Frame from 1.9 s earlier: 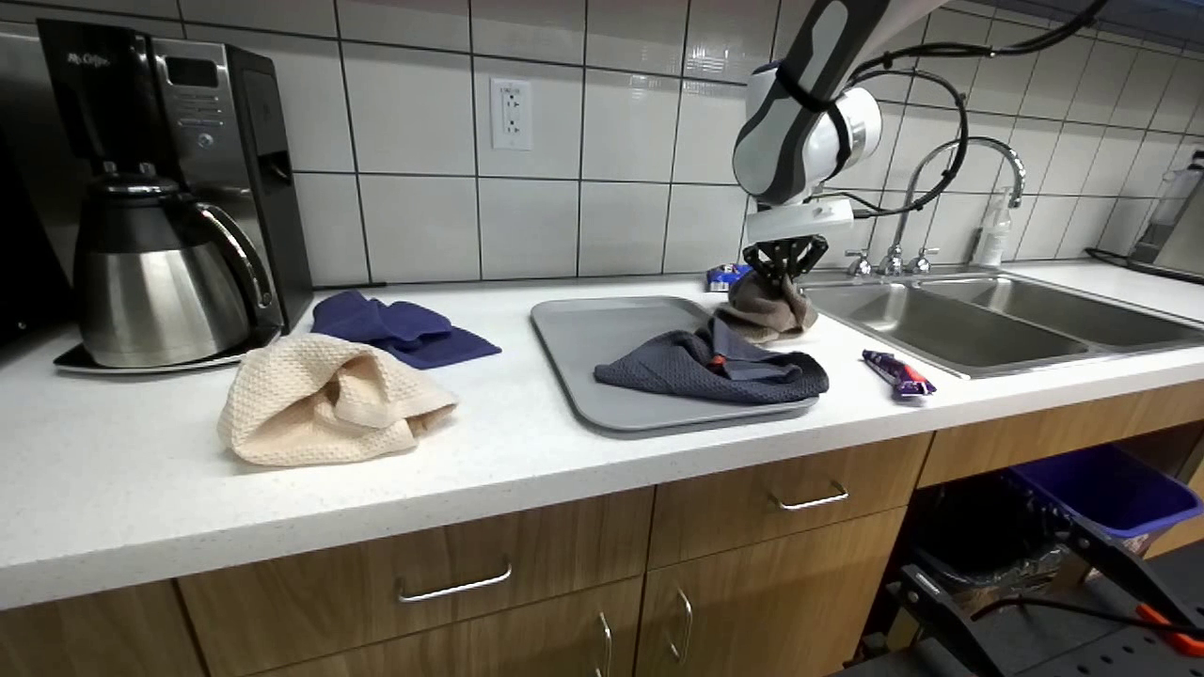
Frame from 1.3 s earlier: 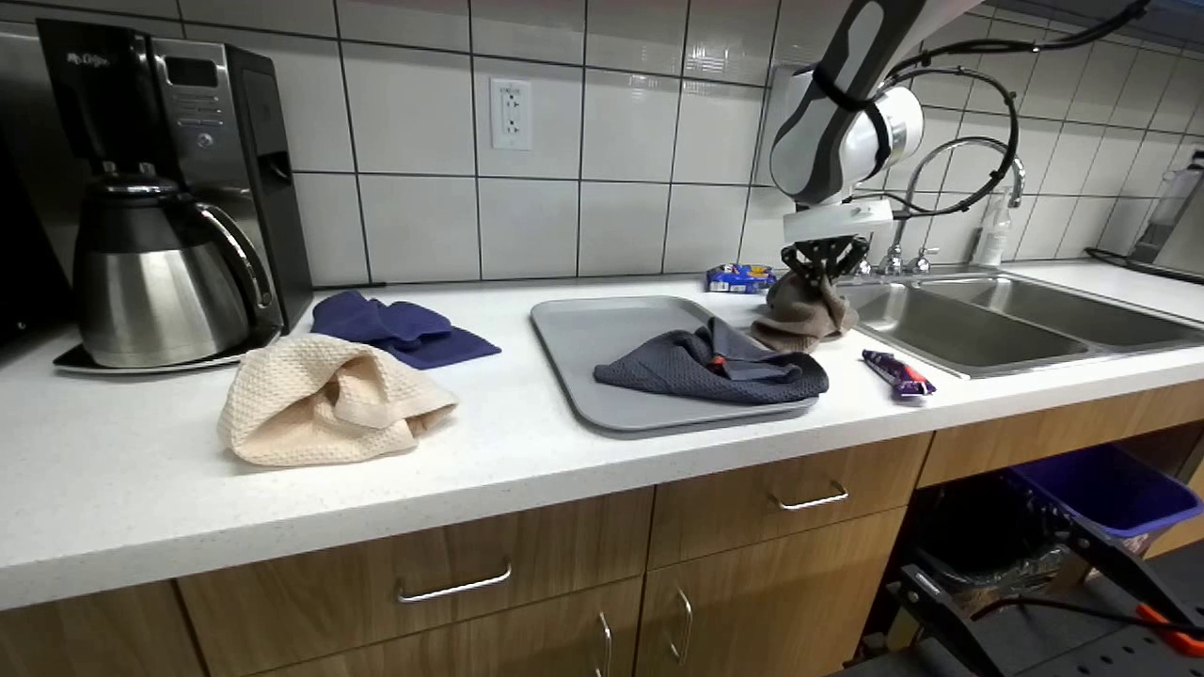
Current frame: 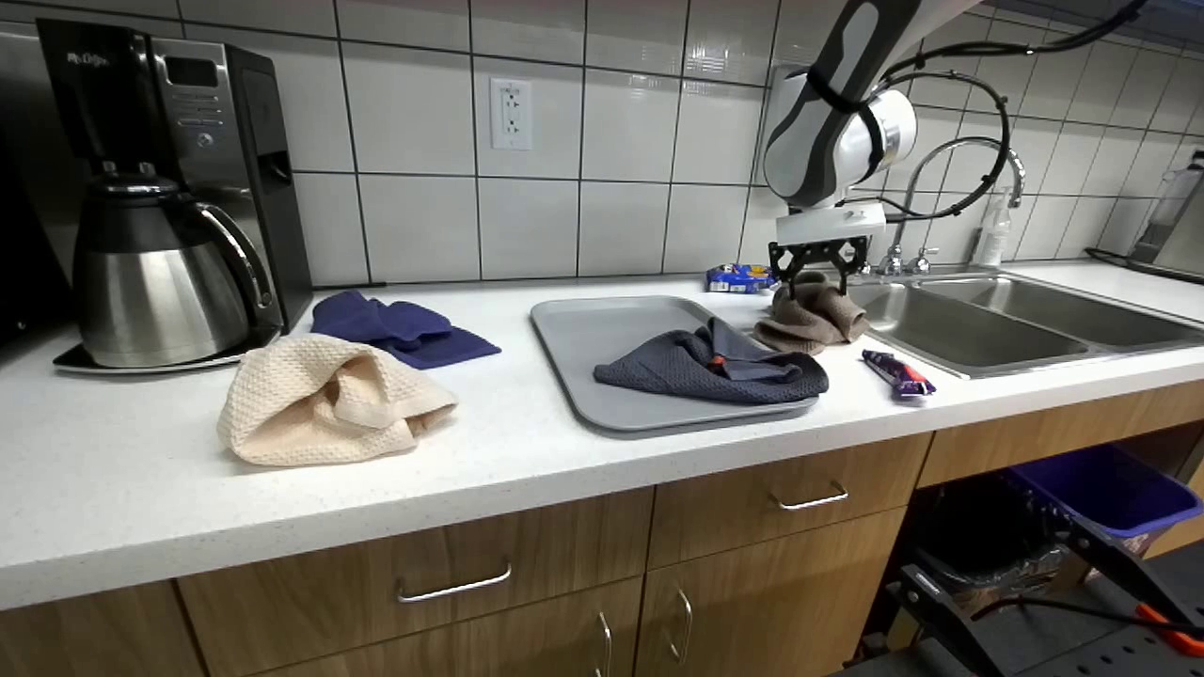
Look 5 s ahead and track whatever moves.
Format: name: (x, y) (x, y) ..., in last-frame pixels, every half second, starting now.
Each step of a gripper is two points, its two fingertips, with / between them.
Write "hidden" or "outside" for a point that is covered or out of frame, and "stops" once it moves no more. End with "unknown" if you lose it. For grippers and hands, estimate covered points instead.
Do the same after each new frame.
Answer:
gripper: (842, 293)/(796, 299) (823, 285)/(769, 293) (806, 279)/(750, 286) (795, 283)/(738, 290) (777, 298)/(718, 305) (759, 310)/(699, 318) (752, 323)/(692, 333) (756, 337)/(695, 348) (757, 344)/(696, 354) (757, 354)/(698, 365) (750, 368)/(708, 375)

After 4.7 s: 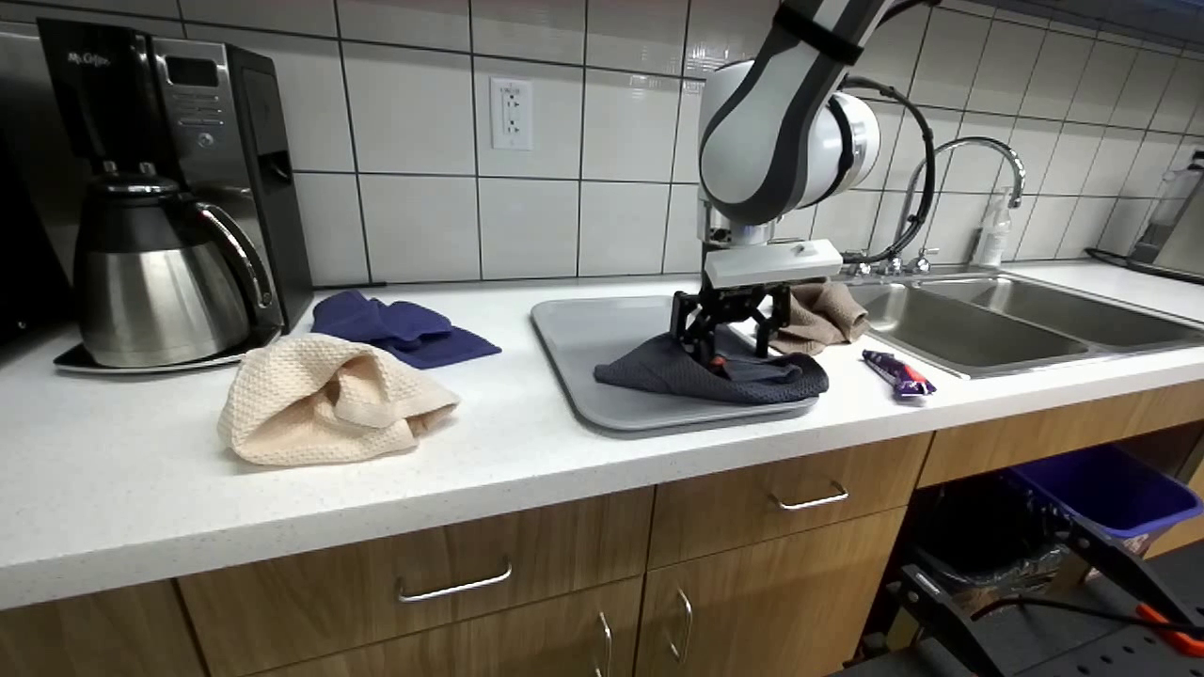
dark grey towel with red tag: (711, 367) (710, 367) (709, 367) (695, 362) (681, 357) (652, 344) (623, 331) (575, 321) (533, 314) (520, 327) (507, 341)
gripper: (758, 357)/(698, 368) (743, 370)/(712, 375) (731, 370)/(724, 371) (728, 366)/(721, 367) (704, 347)/(698, 349) (668, 329)/(661, 330) (624, 313)/(617, 314) (585, 296)/(577, 297) (544, 289)/(536, 291) (518, 298)/(509, 299) (514, 315)/(506, 317)

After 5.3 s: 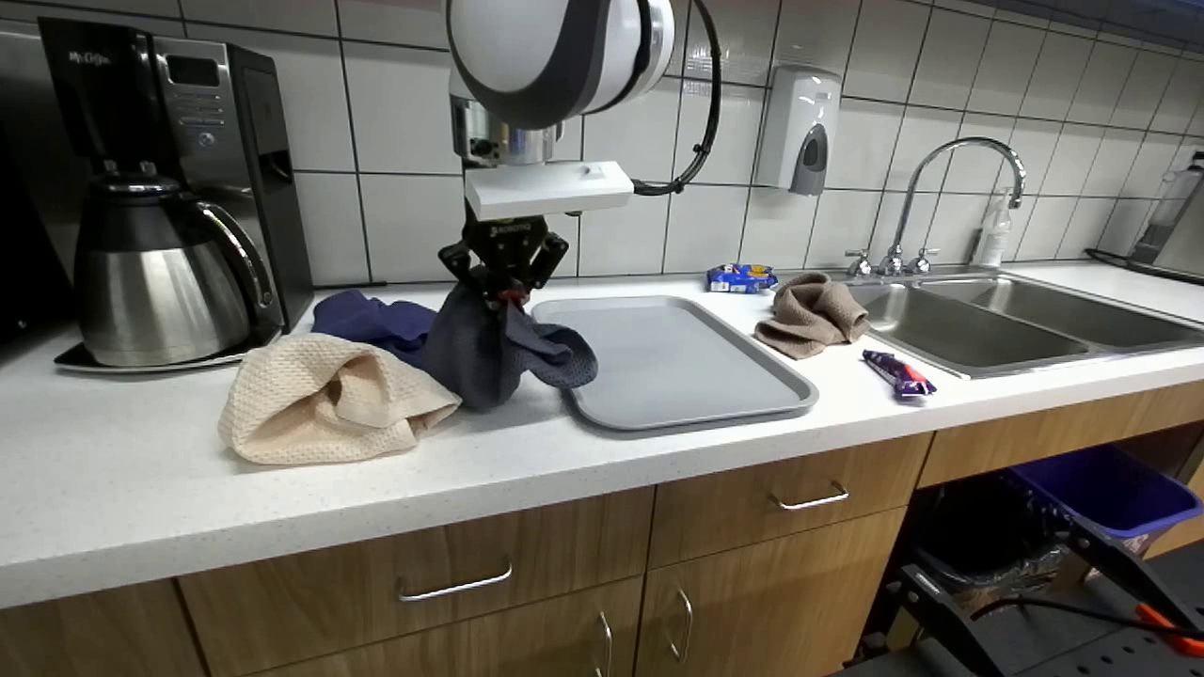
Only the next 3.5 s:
gripper: (512, 323)/(504, 325) (501, 335)/(493, 337) (492, 349)/(484, 351) (505, 335)/(463, 347) (523, 309)/(455, 327) (555, 282)/(488, 298) (612, 262)/(548, 274) (664, 241)/(600, 249)

